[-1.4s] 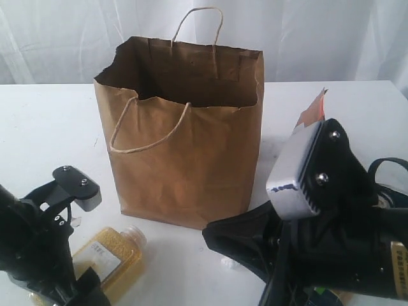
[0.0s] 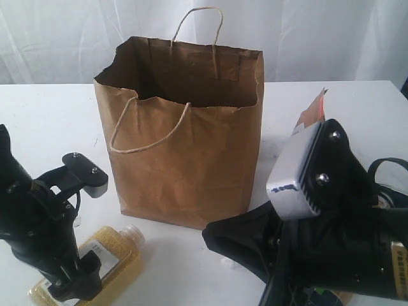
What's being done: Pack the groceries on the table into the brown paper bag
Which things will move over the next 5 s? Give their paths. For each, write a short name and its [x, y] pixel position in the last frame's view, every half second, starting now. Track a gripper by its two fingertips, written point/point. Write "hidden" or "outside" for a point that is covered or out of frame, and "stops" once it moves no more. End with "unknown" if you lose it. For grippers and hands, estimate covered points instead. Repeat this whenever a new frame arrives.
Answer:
bottle of yellow grains: [91, 272] [90, 274] [90, 277] [76, 267] [43, 240] [10, 214] [65, 144] [119, 75] [168, 24] [188, 51] [192, 79]
robot's left gripper: [73, 218]/[119, 253] [93, 238]/[136, 279] [92, 251]/[130, 286] [69, 237]/[107, 274] [14, 187]/[69, 219] outside/[29, 162] outside outside outside outside outside

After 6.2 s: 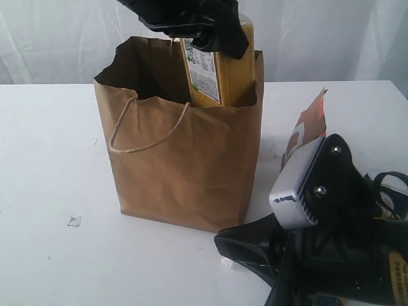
bottle of yellow grains: [221, 78] [245, 76] [247, 99] [242, 112] hidden hidden hidden hidden hidden hidden hidden
robot's left gripper: outside outside/[253, 28] [232, 29]/[256, 78] [232, 36]/[256, 83] [224, 28]/[258, 70] [220, 15]/[256, 56] outside outside outside outside outside
robot's right gripper: [216, 241]/[216, 241] [217, 240]/[217, 240] [217, 240]/[217, 240] [217, 240]/[217, 240] [216, 241]/[216, 241] [215, 243]/[215, 243] [215, 243]/[215, 243] [217, 240]/[217, 240] [226, 224]/[226, 224] [304, 132]/[304, 132] outside

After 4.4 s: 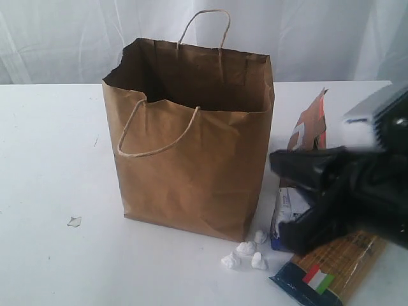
robot's right gripper: [275, 155]/[275, 155] outside outside outside outside outside outside outside outside outside outside

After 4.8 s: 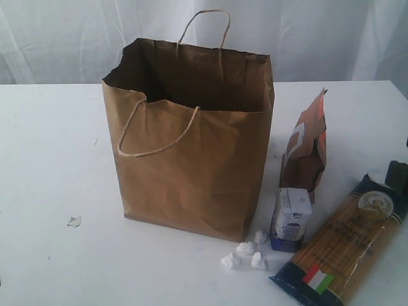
brown pouch with orange label: [305, 148] [305, 148] [305, 148] [305, 148] [306, 143] [308, 132] [310, 121] [336, 20] [302, 7] [244, 17] [204, 36]
robot's right gripper: outside [397, 122]/[397, 122] [372, 29]/outside [385, 63]/outside [319, 92]/[362, 95] [299, 119]/[334, 121] [322, 84]/[323, 85] outside outside outside outside

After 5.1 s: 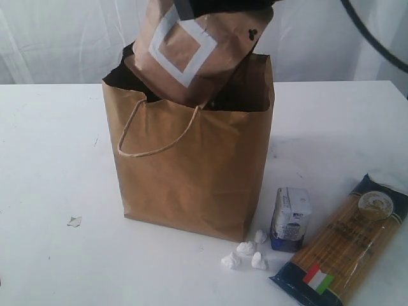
brown pouch with orange label: [199, 41] [196, 54] [170, 66] [166, 67] stops
robot's right gripper: outside [181, 25]/[182, 24] [166, 53]/[185, 41] [160, 52]/[191, 32] outside outside [359, 192]/[383, 150] [300, 225]/[299, 180] [294, 220]/[294, 176] [289, 226]/[287, 184] [283, 226]/[282, 186]

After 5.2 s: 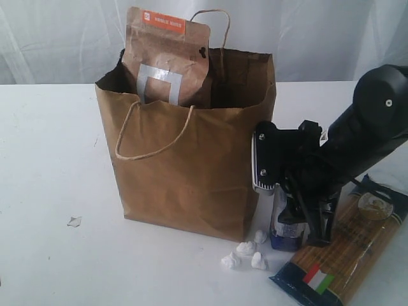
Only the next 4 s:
small blue and white carton: [289, 219] [288, 221] [288, 221] [288, 221] [284, 225] [285, 213] [312, 176] [342, 117] [314, 25]
robot's right gripper: [283, 225]/[282, 188] [293, 199]/[293, 199] [295, 206]/[308, 174] [286, 231]/[300, 185] [280, 235]/[287, 206] [279, 220]/[292, 194] [318, 194]/[342, 168] [338, 123]/[372, 98] [314, 13]/outside

